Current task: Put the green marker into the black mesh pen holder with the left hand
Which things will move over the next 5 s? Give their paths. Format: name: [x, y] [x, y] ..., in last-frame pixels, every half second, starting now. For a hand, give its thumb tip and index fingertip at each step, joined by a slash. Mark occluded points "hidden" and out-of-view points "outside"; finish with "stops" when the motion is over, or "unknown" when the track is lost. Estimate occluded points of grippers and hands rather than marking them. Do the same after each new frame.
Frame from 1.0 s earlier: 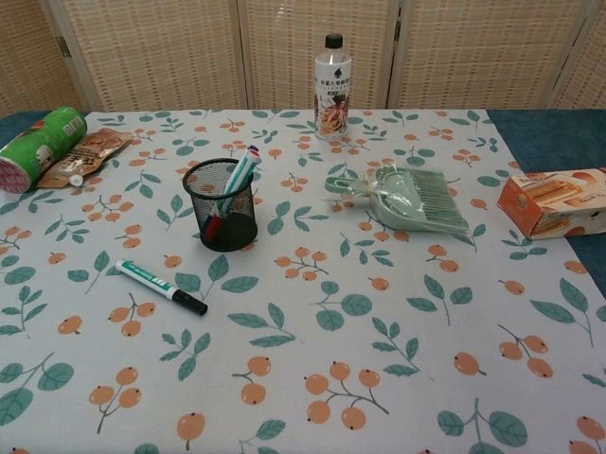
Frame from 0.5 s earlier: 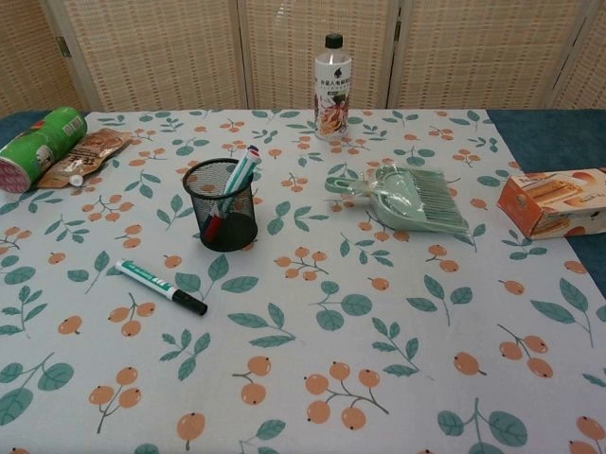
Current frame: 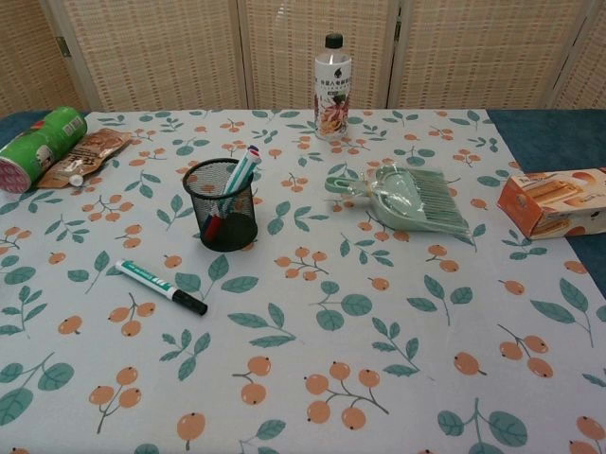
green marker with black cap: [161, 287] [161, 287] [161, 287] [161, 287] [161, 287] [161, 287] [156, 293] [147, 266] [129, 80] [183, 66] [232, 90]
left robot hand: outside [0, 270]/[56, 224] [68, 288]/[123, 244] [126, 305]/[172, 270] [135, 295]/[189, 266] [155, 305]/[178, 282] [156, 305]/[163, 288] [150, 278]/[150, 254] [141, 94]/[130, 72] [197, 68]/[183, 53] [245, 93]/[230, 82]

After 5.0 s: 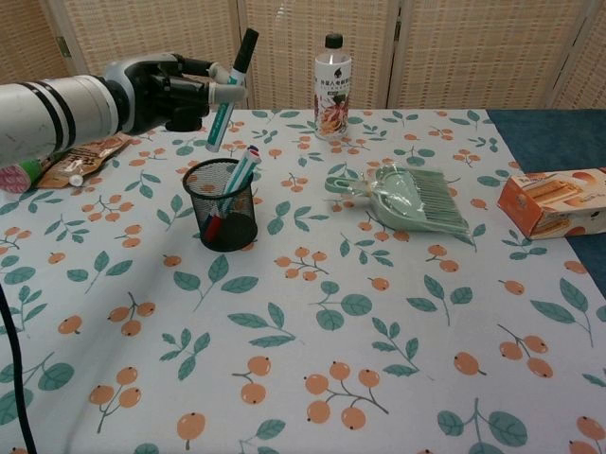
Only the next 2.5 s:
green marker with black cap: [232, 90] [223, 106] [222, 185] [228, 187] stops
left robot hand: [245, 93]/[230, 82] [237, 110]/[219, 97] [232, 141]/[236, 116] [191, 139]/[198, 62] [80, 150]/[106, 32] outside

